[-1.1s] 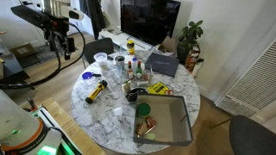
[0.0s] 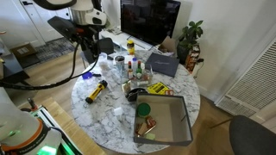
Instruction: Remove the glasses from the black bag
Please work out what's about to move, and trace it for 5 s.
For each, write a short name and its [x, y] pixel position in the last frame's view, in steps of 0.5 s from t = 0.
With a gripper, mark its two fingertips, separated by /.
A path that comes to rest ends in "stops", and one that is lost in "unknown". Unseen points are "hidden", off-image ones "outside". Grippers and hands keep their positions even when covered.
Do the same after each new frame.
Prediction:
gripper: [96, 60]/[85, 51] [113, 74]/[107, 64] [116, 81]/[112, 72] [119, 80]/[115, 71] [127, 84]/[125, 76] [130, 86]/[129, 84] [132, 90]/[132, 88] [134, 94]/[134, 92] [136, 95]/[135, 93] [138, 95]/[137, 93] [140, 97]/[138, 95]

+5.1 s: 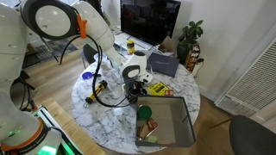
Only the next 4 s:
white-framed glasses: [136, 94] [136, 94] [135, 92] [128, 89] [115, 92] [109, 95] [108, 99] [110, 100] [113, 100]
gripper: [140, 97]/[139, 95] [139, 96]/[139, 96] [141, 94]/[141, 93] [133, 90]/[133, 90] [119, 94]/[119, 94] [113, 97]/[113, 96] [112, 103]/[112, 103] [112, 104]/[112, 103] [113, 103]/[115, 100]

